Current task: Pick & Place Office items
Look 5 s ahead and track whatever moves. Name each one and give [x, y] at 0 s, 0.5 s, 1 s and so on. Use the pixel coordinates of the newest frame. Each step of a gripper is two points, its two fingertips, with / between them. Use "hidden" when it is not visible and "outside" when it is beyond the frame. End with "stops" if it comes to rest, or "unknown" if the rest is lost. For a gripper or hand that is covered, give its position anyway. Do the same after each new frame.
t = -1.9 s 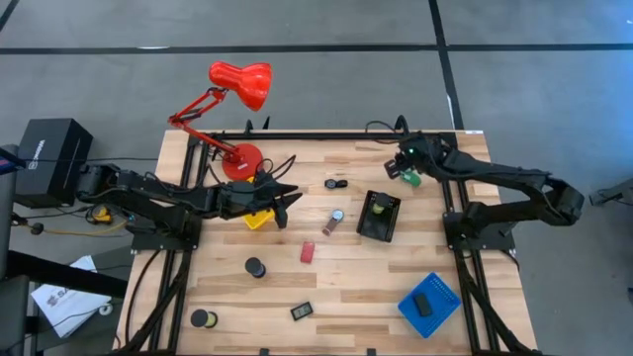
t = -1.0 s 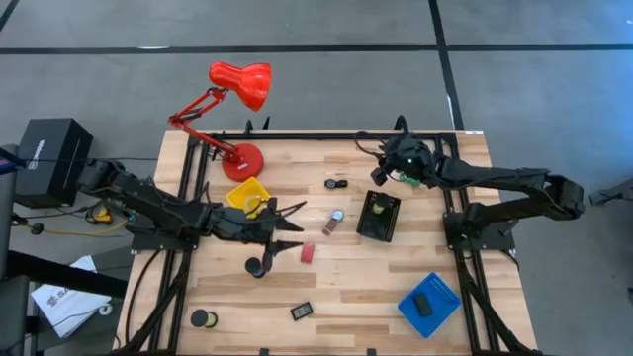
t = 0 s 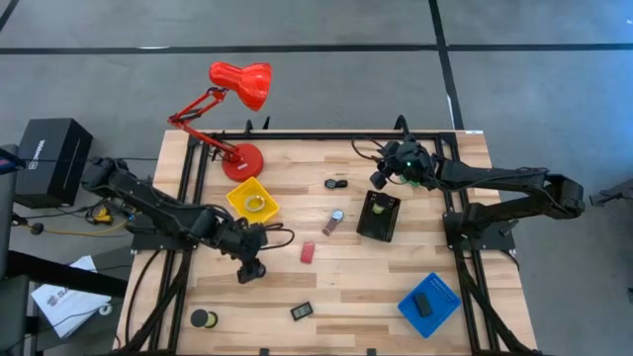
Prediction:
black spool of blue thread: [255, 268] [255, 268] [256, 268] [261, 269] [283, 265] [306, 251] [330, 236] [338, 235] stops
robot's left gripper: [258, 250]/[262, 268] [256, 257]/[259, 276] [257, 259]/[258, 275] [260, 260]/[261, 272] [287, 254]/[287, 268] [315, 221]/[315, 236] [340, 224]/[340, 237] [345, 229]/[346, 242] [344, 228]/[344, 243] [341, 221]/[341, 239] [301, 205]/[300, 222]
robot's right gripper: [372, 156]/[376, 151] [373, 157]/[377, 152] [373, 157]/[377, 152] [373, 157]/[377, 152] [372, 157]/[377, 152] [371, 156]/[375, 151] [370, 156]/[375, 151] [370, 155]/[375, 150] [370, 155]/[374, 150] [366, 162]/[370, 156] [358, 199]/[359, 191]

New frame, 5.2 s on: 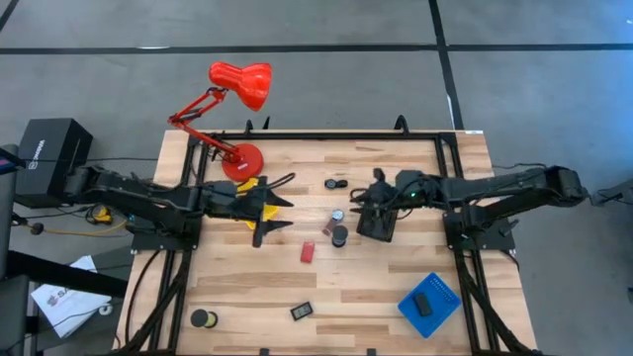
robot's right gripper: [350, 209]/[350, 201] [335, 221]/[335, 206] [335, 242]/[332, 225] stops

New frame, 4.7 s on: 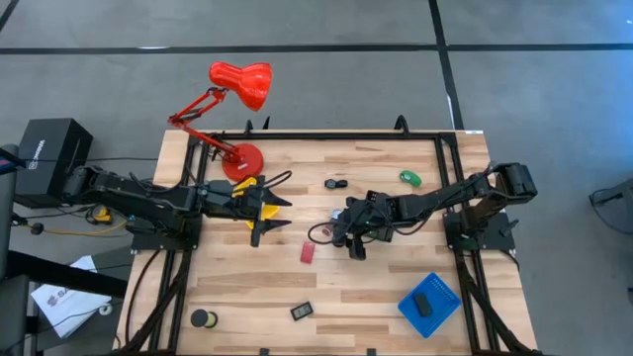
robot's left gripper: [292, 205]/[291, 221] [292, 205]/[291, 221] [293, 204]/[292, 220] [294, 222]/[290, 239] [294, 215]/[292, 232] stops

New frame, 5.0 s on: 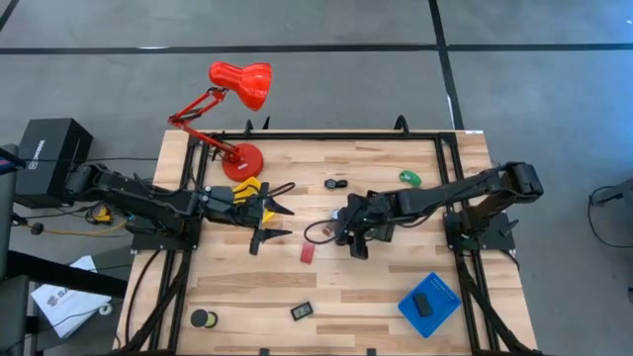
black spool of blue thread: [341, 234] [367, 226] [374, 226] [368, 225] [366, 225] [364, 225] [367, 226] stops
robot's left gripper: [294, 215]/[292, 231] [295, 214]/[292, 231] [295, 214]/[292, 231] [295, 213]/[292, 230] [295, 213]/[292, 230] [295, 213]/[293, 230] [295, 213]/[293, 230] [295, 213]/[293, 230] [295, 212]/[293, 229] [295, 206]/[295, 223] [317, 202]/[320, 215]
robot's right gripper: [338, 240]/[337, 227] [364, 225]/[366, 212] [375, 222]/[379, 210] [366, 222]/[370, 210] [366, 220]/[371, 209] [360, 225]/[365, 212] [365, 224]/[371, 209] [360, 226]/[364, 209] [372, 252]/[364, 235] [386, 229]/[379, 210] [375, 195]/[374, 175]

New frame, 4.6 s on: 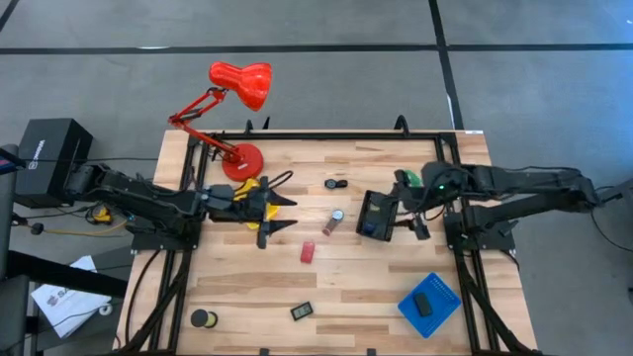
wristwatch with pink strap: [333, 222] [333, 222] [333, 222] [333, 222] [333, 222] [333, 222] [333, 223] [330, 222] [314, 213] [283, 209] [252, 206]
robot's left gripper: [297, 203]/[298, 219] [324, 203]/[327, 216] [326, 218]/[331, 229] [326, 218]/[330, 228] [327, 224]/[328, 224] [327, 220]/[329, 225] [326, 219]/[330, 230] [324, 224]/[324, 225] [313, 212]/[313, 212] [279, 199]/[279, 199] [253, 209]/[253, 209]
robot's right gripper: [384, 225]/[378, 206] [374, 191]/[375, 172] [371, 190]/[372, 172] [370, 187]/[371, 169] [370, 187]/[371, 169] [370, 188]/[371, 169] [370, 188]/[371, 169] [370, 188]/[371, 169] [370, 191]/[372, 173] stops

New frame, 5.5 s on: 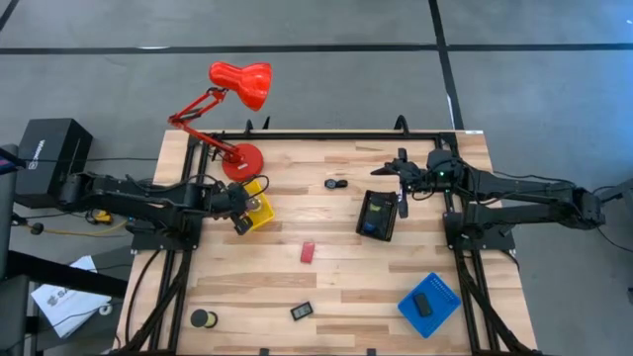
robot's left gripper: [246, 207]/[247, 207] [245, 200]/[250, 206] [258, 194]/[263, 200] [274, 194]/[277, 200] [275, 194]/[279, 200] [276, 193]/[279, 199] [276, 194]/[279, 200] [277, 204]/[279, 211] stops
robot's right gripper: [370, 192]/[370, 174] [370, 191]/[370, 173] [369, 191]/[370, 173] [369, 191]/[370, 173] [365, 193]/[365, 174] [349, 255]/[342, 236] [318, 318]/[310, 298] [303, 325]/[296, 306] [303, 319]/[298, 300] [306, 317]/[301, 303] [321, 314]/[317, 303]

